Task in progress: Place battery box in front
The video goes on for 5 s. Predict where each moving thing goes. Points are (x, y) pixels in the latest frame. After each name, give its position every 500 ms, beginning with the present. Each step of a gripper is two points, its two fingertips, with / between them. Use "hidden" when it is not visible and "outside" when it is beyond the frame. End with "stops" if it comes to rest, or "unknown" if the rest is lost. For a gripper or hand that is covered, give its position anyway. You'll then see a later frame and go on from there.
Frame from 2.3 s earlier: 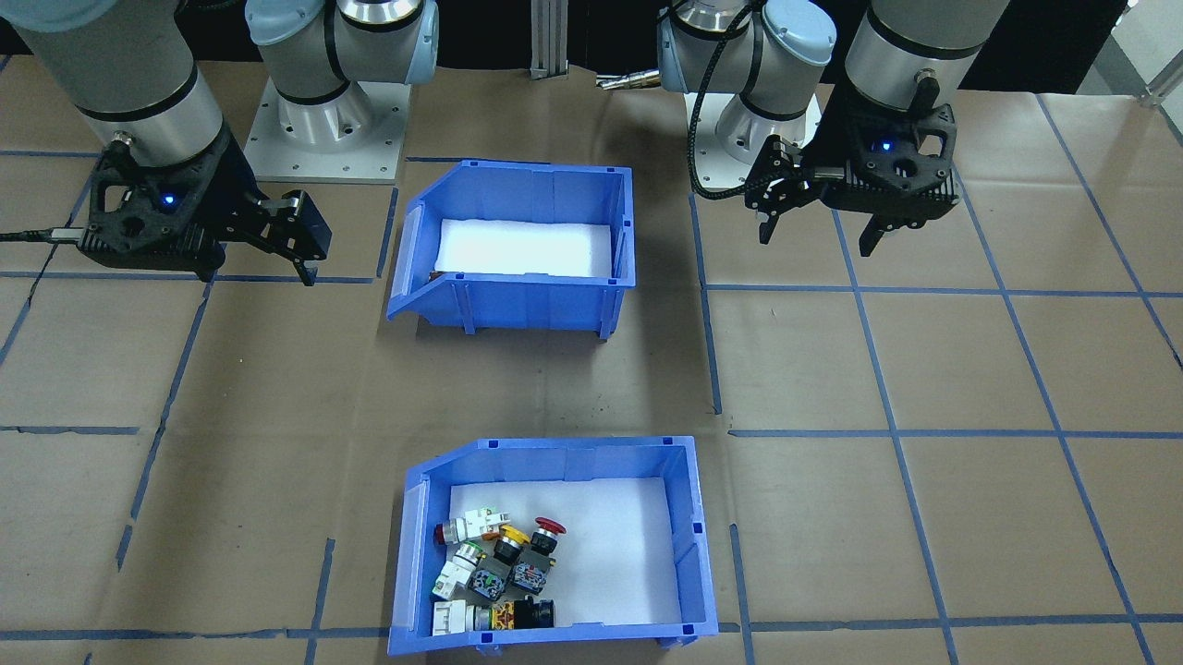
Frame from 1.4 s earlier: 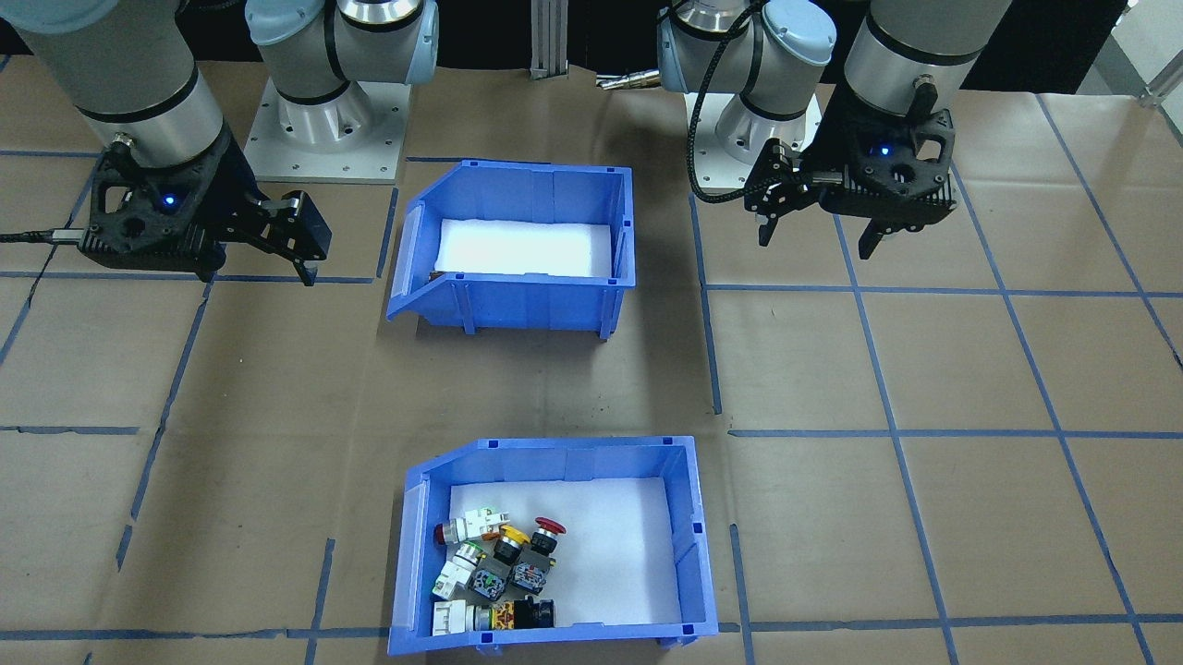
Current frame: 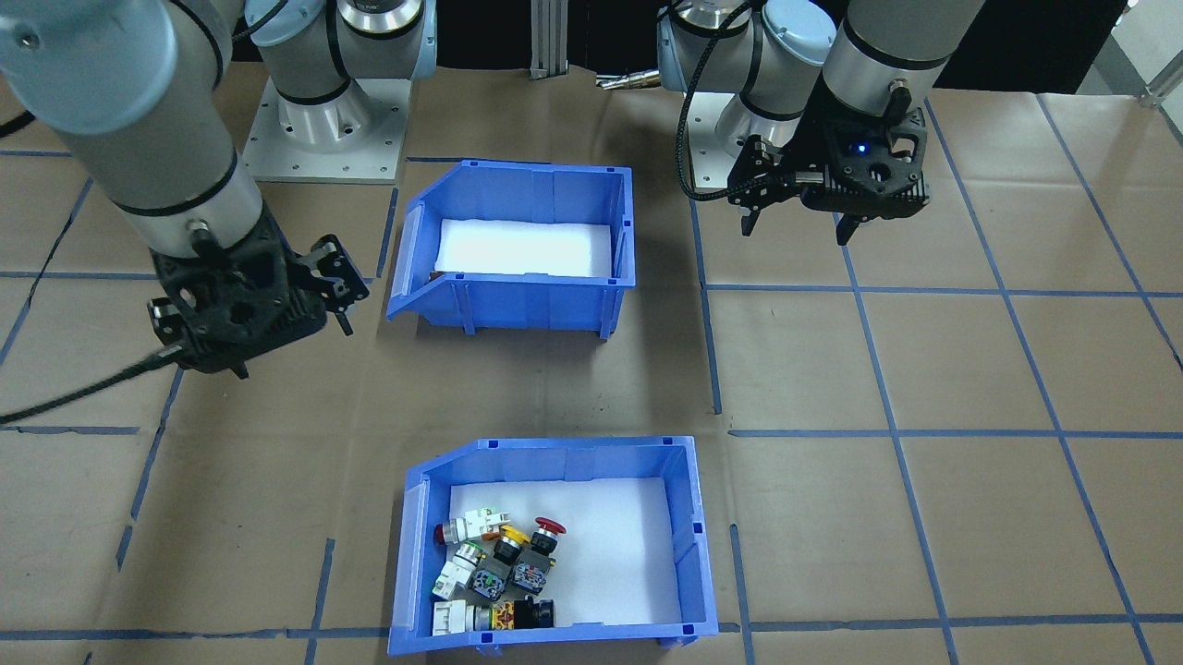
blue bin with black batteries: (518, 248) (518, 248) (518, 248) (518, 248) (518, 248) (518, 248) (518, 248) (518, 248) (552, 268) (602, 298) (627, 343)
blue bin with push buttons: (553, 543) (553, 543) (553, 543) (553, 543) (553, 543) (541, 543) (450, 546) (360, 548) (266, 510) (171, 456) (105, 410)
left gripper: (349, 334)/(244, 375) (442, 445)/(357, 472) (499, 464)/(444, 485) (554, 474)/(529, 491) (595, 483)/(593, 495) (576, 485)/(574, 494) (485, 475)/(483, 485) (395, 465)/(391, 476) (289, 422)/(285, 432) (178, 365)/(171, 375) (100, 318)/(93, 327)
right gripper: (747, 235)/(843, 244) (711, 226)/(802, 210) (665, 206)/(724, 197) (617, 185)/(642, 187) (577, 167)/(575, 178) (563, 164)/(561, 175) (559, 175)/(557, 184) (554, 185)/(552, 193) (578, 203)/(575, 211) (613, 225)/(610, 233) (633, 260)/(628, 270)

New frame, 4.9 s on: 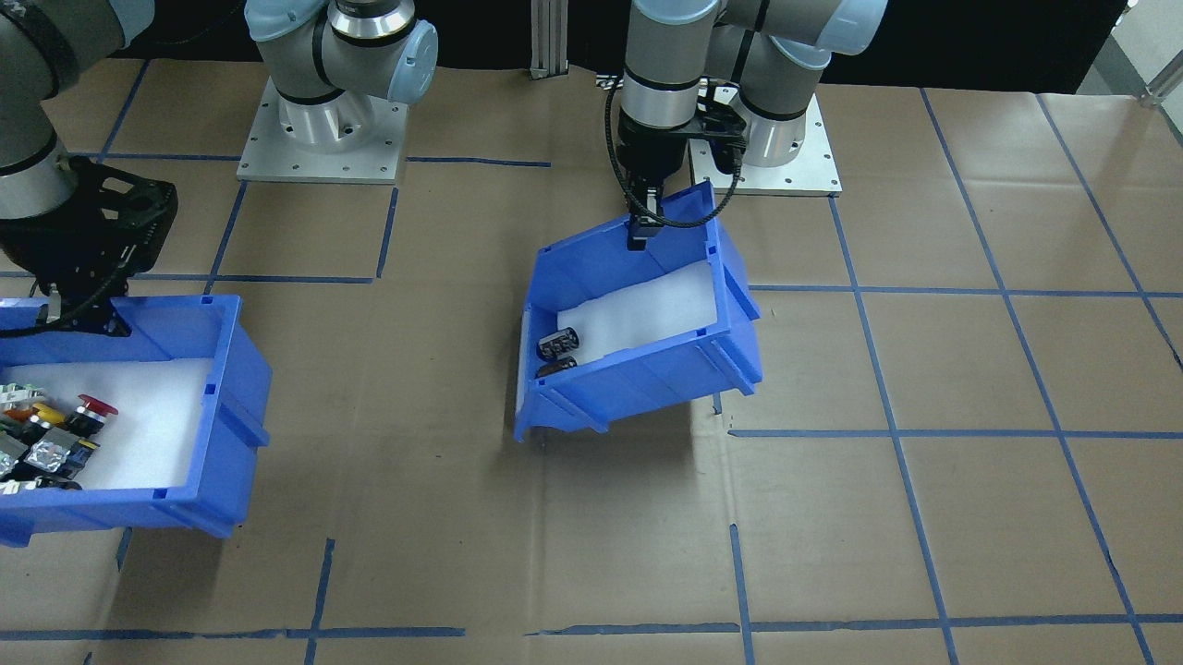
blue bin with black batteries: (638, 320) (598, 406) (556, 487) (502, 519) (463, 544) (473, 547) stops
blue bin with push buttons: (102, 416) (115, 394) (130, 372) (154, 348) (184, 320) (240, 284) (293, 284) (346, 284) (401, 287) (465, 299) (475, 297)
left gripper: (96, 323)/(89, 332) (112, 304)/(105, 312) (129, 284)/(123, 292) (158, 265)/(154, 272) (194, 242)/(190, 249) (252, 213)/(248, 220) (308, 214)/(305, 221) (365, 215)/(362, 222) (424, 219)/(422, 226) (489, 233)/(487, 240) (499, 232)/(497, 239)
right gripper: (640, 240)/(636, 249) (614, 313)/(609, 325) (587, 382)/(580, 395) (543, 417)/(537, 431) (505, 441)/(500, 462) (501, 431)/(510, 473) (586, 424)/(657, 448) (672, 416)/(804, 422) (746, 397)/(920, 389) (765, 320)/(875, 319) (763, 280)/(866, 286)

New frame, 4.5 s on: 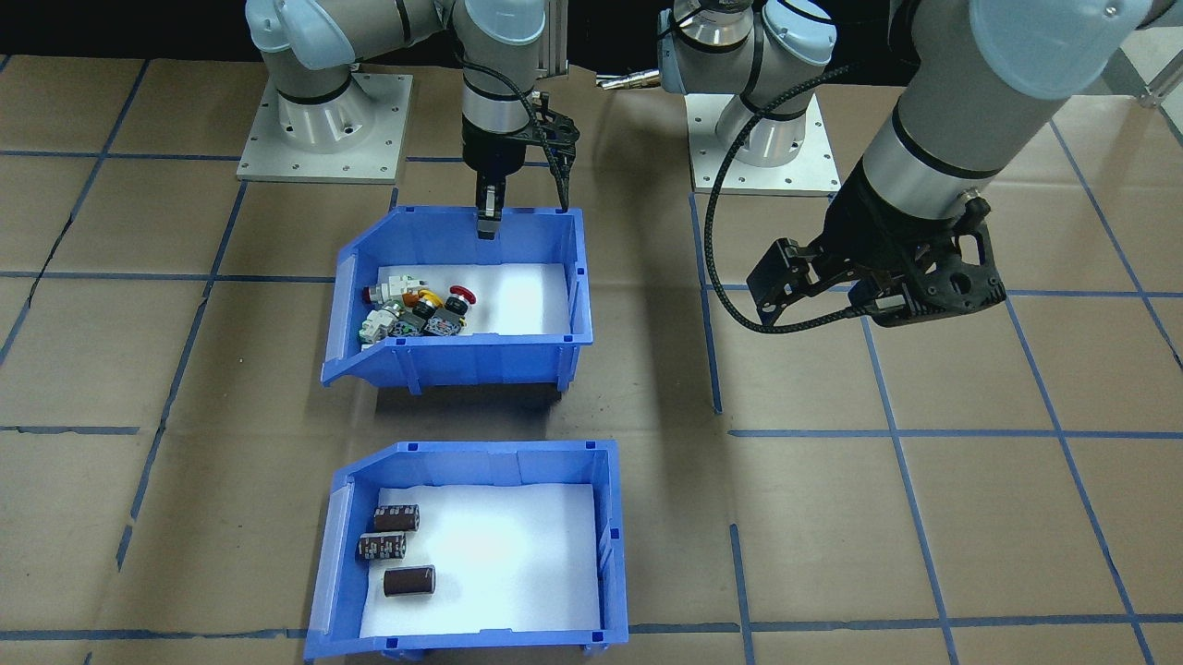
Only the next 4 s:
left gripper: (488, 233)/(486, 240) (498, 232)/(496, 239) (499, 229)/(497, 239) (484, 225)/(479, 240) (410, 207)/(355, 249) (346, 230)/(255, 260) (304, 266)/(195, 273) (301, 288)/(193, 287) (299, 301)/(192, 296)
right gripper: (765, 323)/(876, 321) (763, 283)/(867, 288) (760, 248)/(858, 258) (754, 222)/(850, 233) stops

